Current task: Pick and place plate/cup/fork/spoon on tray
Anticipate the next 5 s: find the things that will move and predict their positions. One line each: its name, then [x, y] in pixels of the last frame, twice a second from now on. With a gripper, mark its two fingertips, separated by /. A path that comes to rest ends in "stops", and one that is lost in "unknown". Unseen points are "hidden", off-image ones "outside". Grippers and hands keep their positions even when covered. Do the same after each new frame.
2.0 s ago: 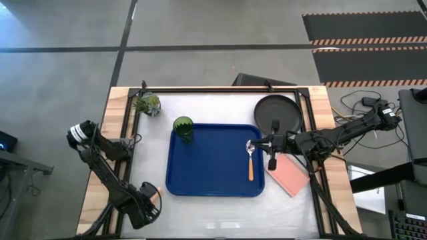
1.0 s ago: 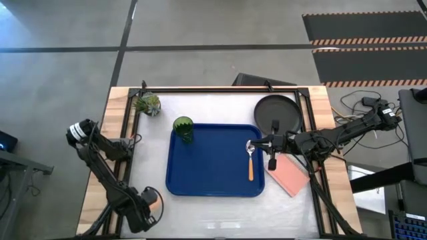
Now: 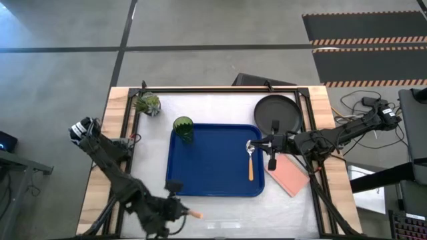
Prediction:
fork with orange handle: [179, 209] [195, 192] [210, 178] [222, 175] [225, 168] [225, 165] stops
robot's left gripper: [188, 212]/[188, 213] [204, 188]/[204, 189] [214, 178]/[213, 179] [224, 177]/[223, 177] [227, 165]/[226, 165] [225, 162]/[224, 163] [224, 164]/[222, 165] [223, 164]/[222, 165] [228, 164]/[223, 167] [215, 168]/[214, 170] [198, 160]/[198, 161]
robot's right gripper: [251, 142]/[251, 142] [259, 144]/[259, 144] [264, 147]/[264, 147] [264, 147]/[264, 147] [264, 147]/[264, 147] [264, 147]/[264, 147] [264, 147]/[264, 147] [264, 147]/[264, 147] [264, 147]/[264, 147] [257, 147]/[257, 147] [241, 153]/[241, 153]

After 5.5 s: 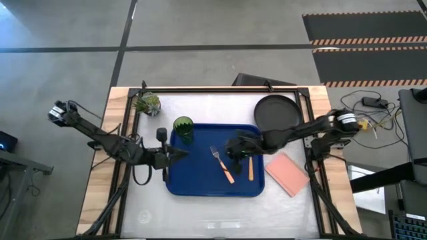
fork with orange handle: [222, 165] [222, 165] [222, 165] [227, 161] [234, 159] [236, 158] [237, 158] [237, 158] [237, 161] stops
robot's right gripper: [223, 154]/[223, 154] [214, 155]/[214, 155] [215, 155]/[215, 155] [219, 153]/[219, 153] [233, 149]/[233, 149] [235, 149]/[235, 149] [236, 151]/[236, 151] [234, 148]/[234, 148] [234, 152]/[234, 152] [233, 152]/[233, 152] [243, 144]/[243, 144]

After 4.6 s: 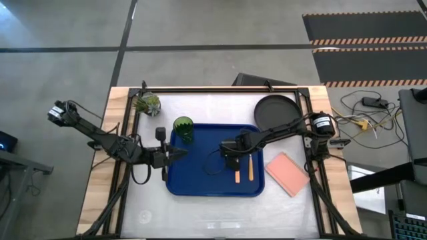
black round plate: [278, 116] [278, 116] [278, 116] [278, 116] [278, 116] [278, 114] [270, 114] [256, 116] [241, 121] [229, 135] [223, 146]
robot's right gripper: [233, 151]/[233, 151] [248, 141]/[248, 141] [256, 134]/[256, 134] [266, 133]/[266, 132] [265, 137]/[269, 131] [268, 136]/[269, 134] [268, 130]/[268, 130] [258, 125]/[258, 125] [240, 144]/[240, 144] [231, 159]/[231, 159] [228, 170]/[228, 170]

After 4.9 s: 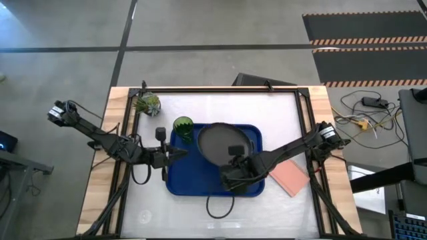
black round plate: [224, 145] [217, 156] [211, 160] [210, 161] [208, 161] [208, 161] stops
robot's right gripper: [228, 168]/[228, 168] [224, 178]/[224, 178] [219, 182]/[219, 181] [218, 182]/[218, 182] [217, 182]/[217, 182] [217, 182]/[217, 182] [217, 183]/[217, 182] [216, 184]/[215, 181] [215, 183]/[215, 181] [211, 171]/[211, 171] [209, 167]/[209, 167]

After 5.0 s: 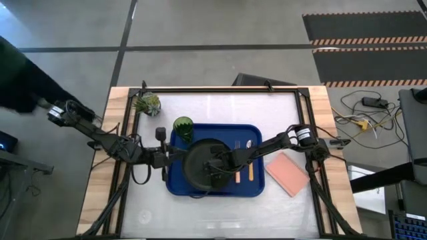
robot's left gripper: [188, 152]/[188, 152] [188, 152]/[188, 152] [188, 152]/[188, 153] [187, 153]/[187, 154] [179, 148]/[179, 149] [170, 146]/[170, 147] [166, 145]/[166, 145] stops
robot's right gripper: [209, 167]/[209, 167] [207, 167]/[207, 167] [210, 160]/[210, 160] [226, 150]/[226, 150] [245, 138]/[245, 138] [254, 133]/[254, 133] [260, 131]/[260, 131] [265, 130]/[265, 130] [272, 130]/[272, 130] [269, 136]/[269, 136] [269, 136]/[269, 136]

